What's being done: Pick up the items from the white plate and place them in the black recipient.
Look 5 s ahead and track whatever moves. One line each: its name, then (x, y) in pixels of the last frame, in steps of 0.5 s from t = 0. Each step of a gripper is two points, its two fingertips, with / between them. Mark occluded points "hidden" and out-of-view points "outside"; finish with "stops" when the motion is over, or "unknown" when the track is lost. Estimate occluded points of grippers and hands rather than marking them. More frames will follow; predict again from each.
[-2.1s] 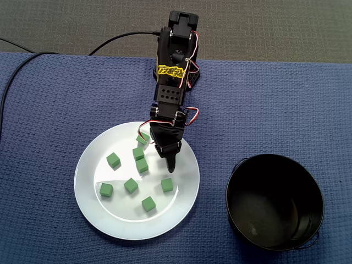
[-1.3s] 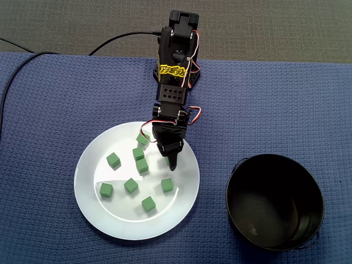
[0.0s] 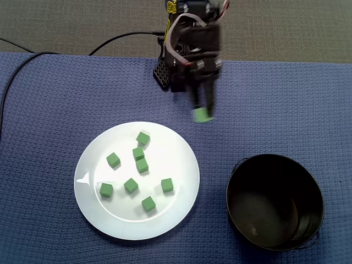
green cube: (202, 114) (229, 151) (256, 187) (267, 202) stops
green cube: (143, 138) (143, 138) (143, 138) (143, 138) (143, 138) (143, 138) (143, 138) (142, 138) (141, 138) (166, 135) (223, 158)
gripper: (195, 118)/(196, 118) (257, 168)/(259, 168) (265, 178)/(280, 183) (228, 131)/(251, 134) (147, 106)/(162, 119) (141, 120)/(155, 132) (138, 130)/(152, 141) (137, 134)/(151, 145) (138, 136)/(139, 137) (163, 133)/(164, 134) (231, 167)/(232, 167)

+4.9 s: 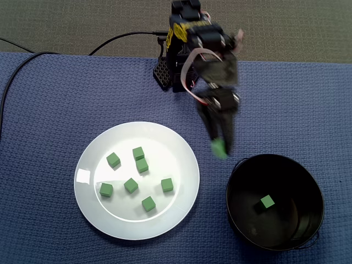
green cube: (219, 148) (241, 196) (252, 225) stops
green cube: (167, 185) (167, 185) (167, 185) (167, 185) (167, 185) hidden (164, 180) (248, 152) (257, 205) (260, 209) (260, 209)
gripper: (219, 151)/(220, 151) (241, 197)/(242, 198) (243, 180)/(258, 190) (158, 151)/(158, 168) (154, 168)/(154, 187) (165, 176)/(165, 187) (163, 175)/(163, 177) (238, 152)/(239, 151) (252, 205)/(254, 206) (224, 157)/(242, 160) (140, 128)/(154, 130)

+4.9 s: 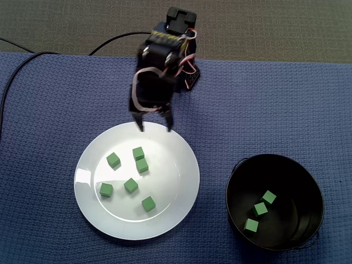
green cube: (138, 153) (138, 153) (138, 153) (137, 154) (136, 155) (161, 147) (249, 160) (274, 207) (281, 223) (283, 229) (283, 229)
gripper: (145, 128)/(159, 131) (135, 127)/(147, 128) (129, 146)/(144, 148) (127, 153)/(137, 155) (128, 156)/(130, 156) (156, 145)/(158, 145) (247, 163)/(249, 163) (263, 191)/(272, 192) (167, 145)/(174, 153) (130, 141)/(127, 155) (133, 155)/(132, 167)

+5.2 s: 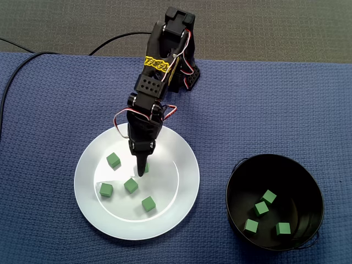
green cube: (143, 166) hidden hidden hidden (256, 185) (259, 185) stops
green cube: (113, 160) (113, 160) (113, 160) (113, 160) (113, 160) (113, 160) (113, 160) (113, 160) (113, 160) (167, 146) (221, 133)
gripper: (137, 158)/(136, 169) (138, 163)/(137, 171) (140, 163)/(140, 165) (171, 138)/(172, 138) (250, 194)/(251, 195) (210, 152)/(233, 156) (106, 120)/(113, 133) (103, 144)/(106, 157) (108, 157)/(111, 165) (110, 155)/(110, 156) (217, 136)/(218, 136)

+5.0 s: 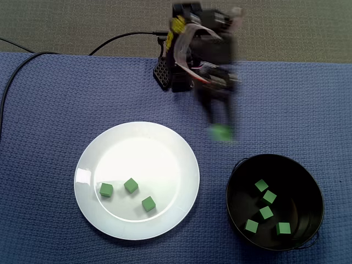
green cube: (266, 213) (266, 213) (267, 215) (267, 215) (267, 215) (267, 215) (267, 215) (268, 215) (270, 217) (272, 218) (272, 219)
green cube: (221, 133) (262, 205) (254, 194) (254, 194) (254, 194) (254, 194) (254, 194) (253, 194) (252, 193) stops
green cube: (131, 185) (131, 185) (131, 185) (131, 185) (131, 185) (132, 183) (132, 182) (156, 185) (213, 195) (260, 203) (261, 204)
gripper: (217, 136)/(218, 136) (255, 199)/(266, 204) (185, 144)/(194, 155) (119, 136)/(107, 146) (122, 164)/(109, 172) (136, 177)/(124, 186) (139, 181)/(136, 183) (131, 172)/(130, 173) (244, 172)/(246, 172) (256, 186)/(271, 188) (144, 170)/(146, 180)

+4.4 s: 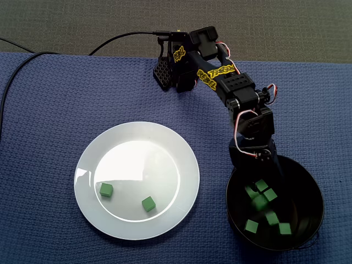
green cube: (149, 204) (149, 204) (149, 204) (149, 204) (149, 204) (137, 182) (238, 179) (274, 213) (282, 224) stops
gripper: (258, 192)/(268, 192) (165, 172)/(171, 182) (137, 183)/(138, 197) (141, 195)/(144, 208) (146, 202)/(147, 204) (138, 185)/(138, 186) (255, 189)/(257, 189) (259, 197)/(276, 201) (123, 152)/(125, 163) (110, 160)/(101, 172) (104, 174)/(96, 186)

